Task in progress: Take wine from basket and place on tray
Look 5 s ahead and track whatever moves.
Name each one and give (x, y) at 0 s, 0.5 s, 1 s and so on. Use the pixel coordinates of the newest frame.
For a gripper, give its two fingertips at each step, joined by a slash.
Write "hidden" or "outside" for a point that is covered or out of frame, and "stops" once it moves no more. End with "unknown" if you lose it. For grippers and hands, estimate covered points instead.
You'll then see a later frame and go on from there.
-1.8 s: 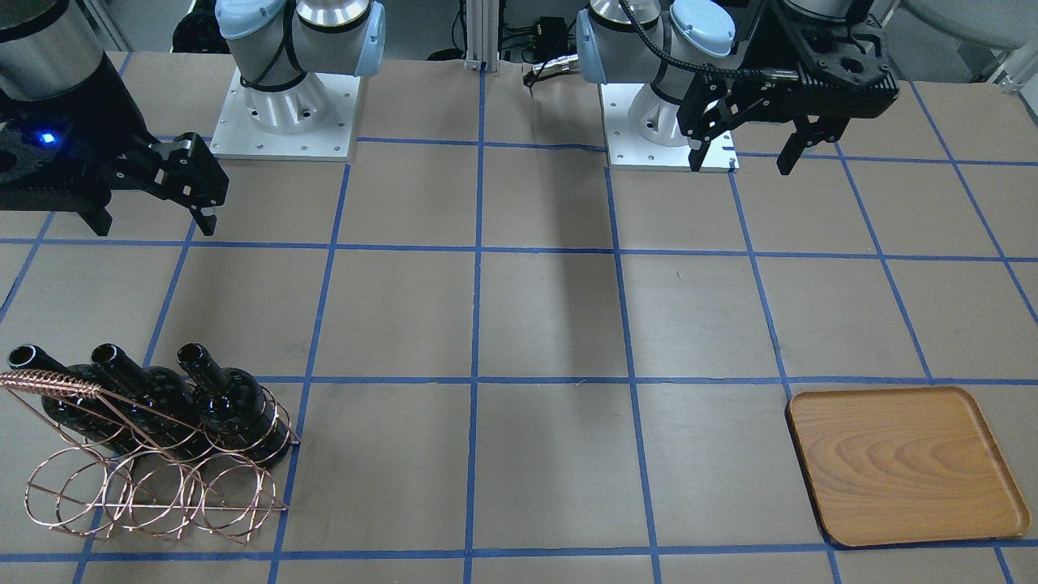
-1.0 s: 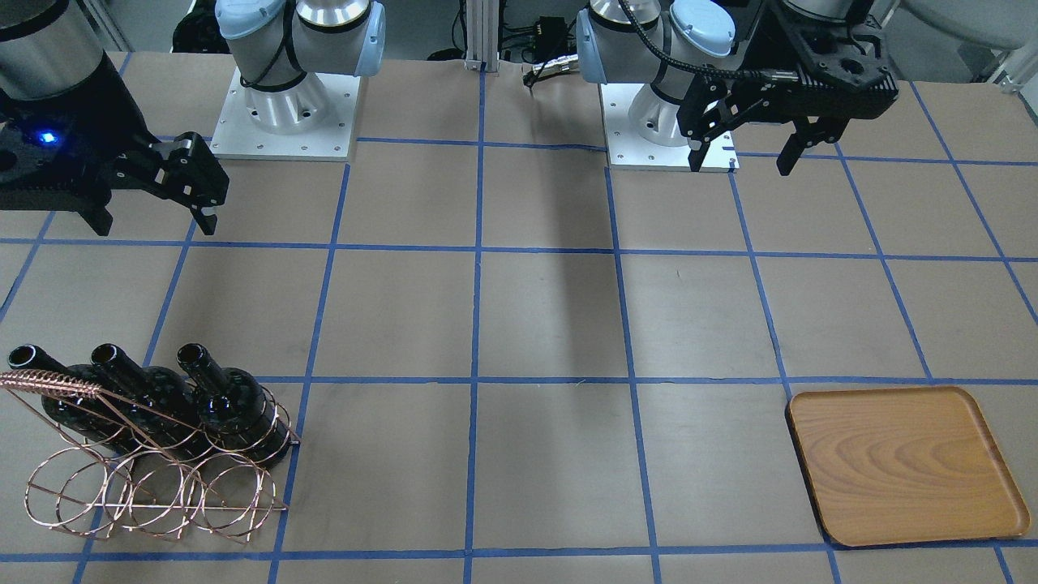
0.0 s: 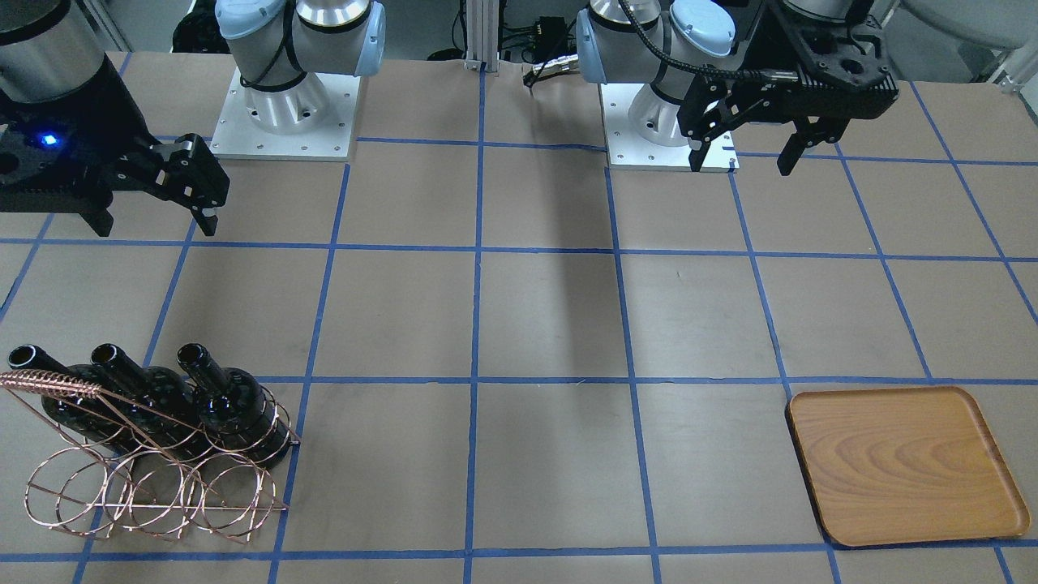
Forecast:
dark wine bottle: (159, 406) (159, 406) (159, 406) (159, 406) (159, 406) (159, 406) (159, 406) (149, 397) (129, 378) (130, 348) (209, 272)
robot's right gripper: (206, 228)/(108, 228) (206, 228)/(108, 228) (207, 227)/(109, 227) (209, 230)/(112, 230) (191, 289)/(93, 292) (133, 337)/(39, 343) (142, 360)/(59, 366) (142, 369)/(84, 374) (124, 367)/(93, 369) (56, 285)/(18, 287) (121, 160)/(84, 159)

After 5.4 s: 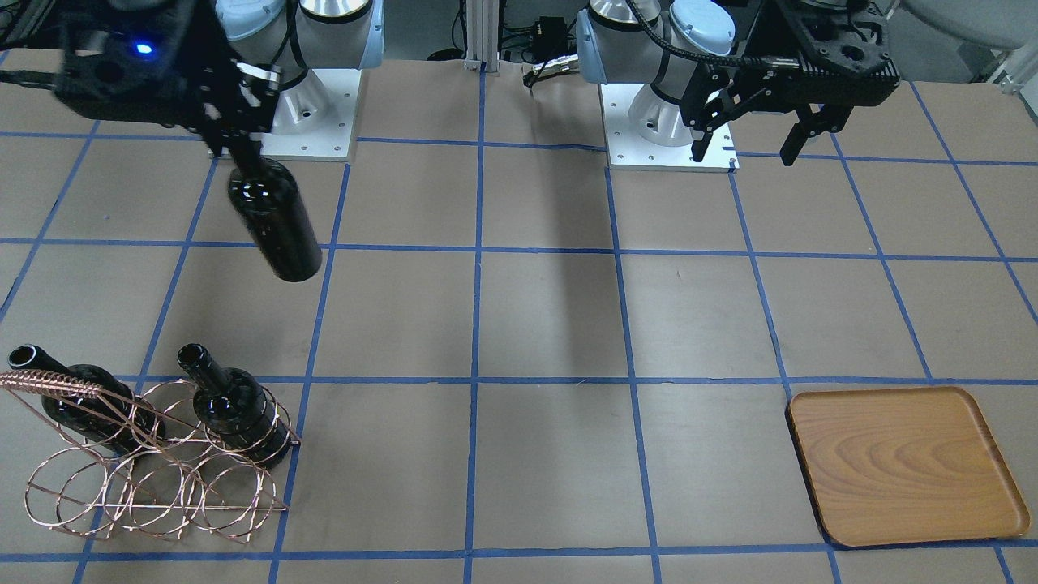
dark wine bottle: (271, 213) (451, 258) (515, 272) (553, 279) stops
robot's left gripper: (784, 159)/(702, 155) (836, 156)/(755, 157) (888, 148)/(809, 155) (894, 141)/(816, 151) (895, 137)/(816, 145) (880, 135)/(803, 142) (772, 145)/(704, 150) (657, 190)/(586, 198) (622, 213)/(553, 222) (606, 237)/(539, 245) (579, 236)/(519, 241)
robot's right gripper: (302, 160)/(271, 158) (463, 203)/(436, 201) (549, 214)/(524, 212) (573, 227)/(549, 226) (585, 232)/(552, 230) (521, 219)/(442, 217) (336, 230)/(244, 223) (299, 229)/(206, 222) (299, 237)/(206, 230) stops

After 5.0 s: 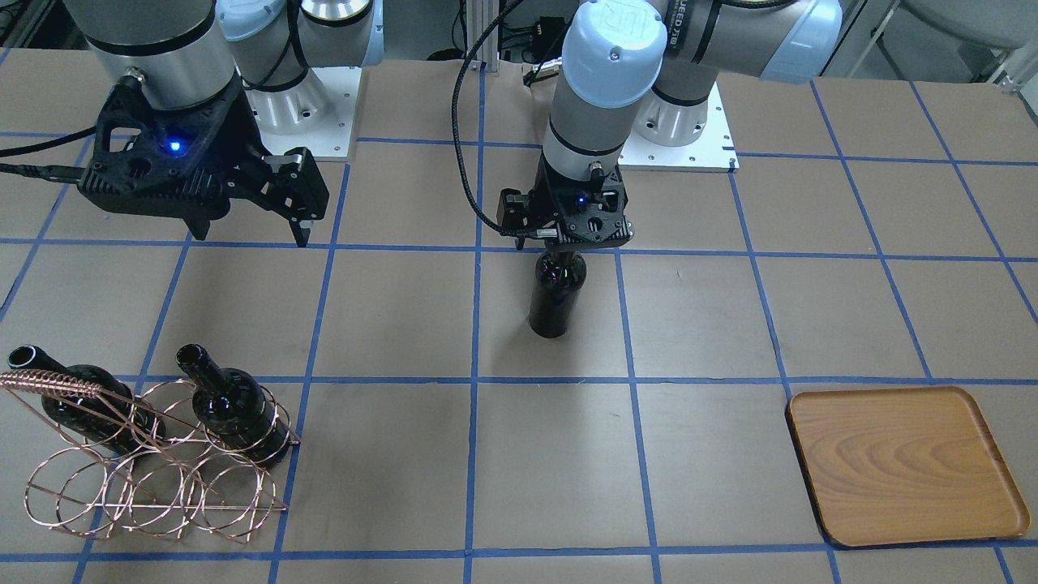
dark wine bottle: (558, 284) (558, 284) (558, 284) (558, 284) (569, 290) (605, 309) (640, 328) (758, 346) (862, 371) (887, 408) (887, 417)
robot's left gripper: (579, 237)/(519, 242) (584, 232)/(526, 236) (590, 237)/(542, 241) (585, 240)/(546, 243) (577, 241)/(554, 243) (592, 250)/(567, 251) (672, 277)/(646, 277) (816, 303)/(790, 304) (939, 331)/(914, 328) (959, 377)/(934, 374) (956, 389)/(928, 385)

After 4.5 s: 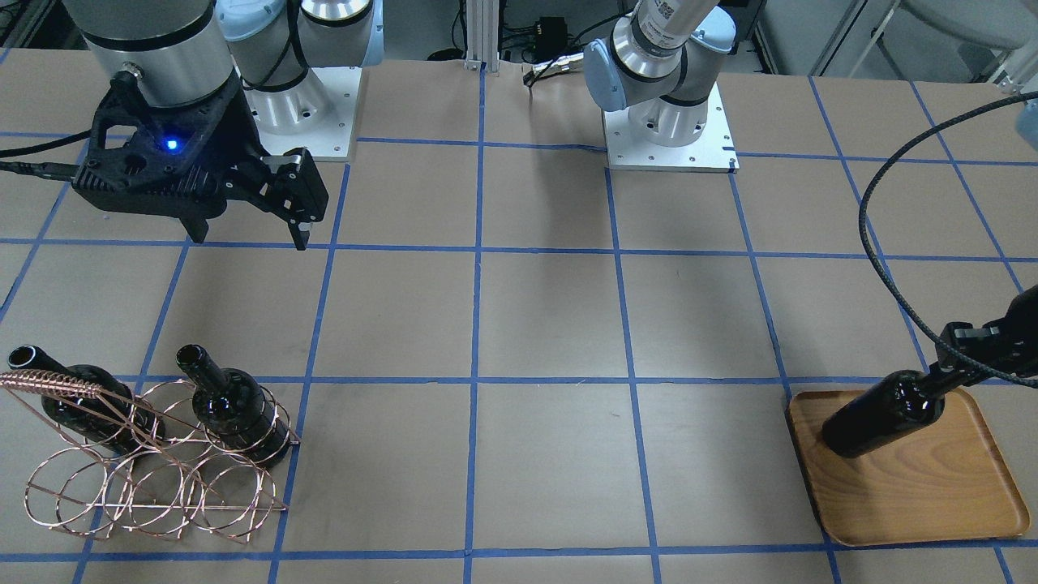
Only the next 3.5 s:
robot's left gripper: (959, 379)/(934, 376) (955, 388)/(928, 385) (989, 355)/(914, 344) (890, 277)/(811, 274) (772, 226)/(692, 227) (767, 191)/(686, 191) (769, 180)/(687, 181) (770, 177)/(688, 177)

